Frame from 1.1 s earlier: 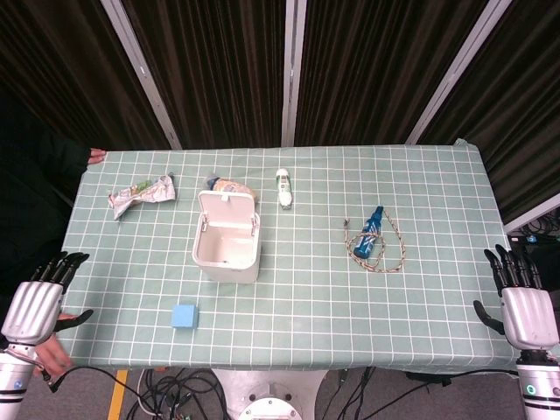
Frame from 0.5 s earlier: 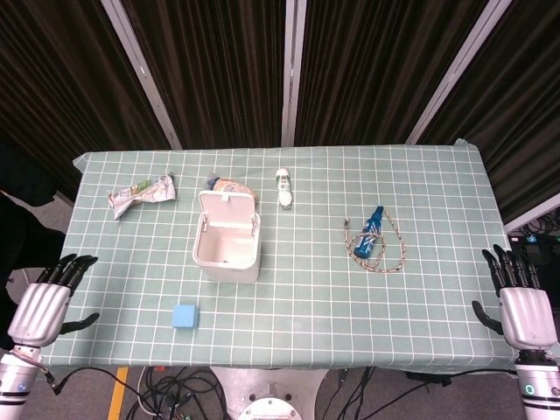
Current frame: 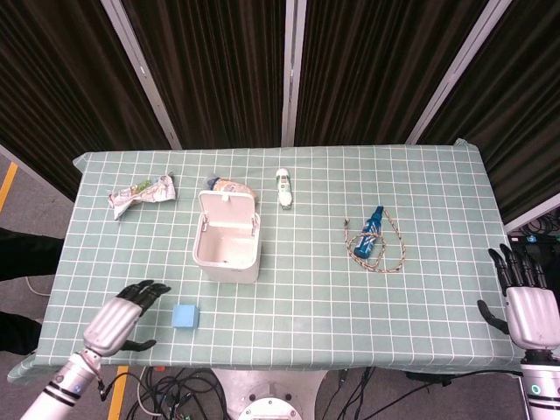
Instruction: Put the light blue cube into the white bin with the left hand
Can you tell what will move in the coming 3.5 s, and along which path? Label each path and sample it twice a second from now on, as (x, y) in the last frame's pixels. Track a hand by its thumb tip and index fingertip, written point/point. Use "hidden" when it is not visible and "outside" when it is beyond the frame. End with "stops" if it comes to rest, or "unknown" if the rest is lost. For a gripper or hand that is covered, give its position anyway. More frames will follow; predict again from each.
light blue cube: (185, 317) (185, 317) (185, 317) (175, 310) (169, 278) (215, 245) (227, 241) (235, 246)
left robot hand: (156, 342)/(170, 288) (189, 340)/(207, 292) (192, 331)/(204, 300) (185, 320)/(186, 302) (180, 290)/(179, 271) (222, 260)/(225, 231) (202, 260)/(213, 196) (122, 294)/(120, 230)
right robot hand: (479, 301)/(490, 249) (483, 302)/(494, 250) (487, 303)/(500, 250) (487, 301)/(499, 250) (485, 300)/(497, 249) (487, 300)/(500, 249) (492, 299)/(505, 250) (484, 300)/(494, 250)

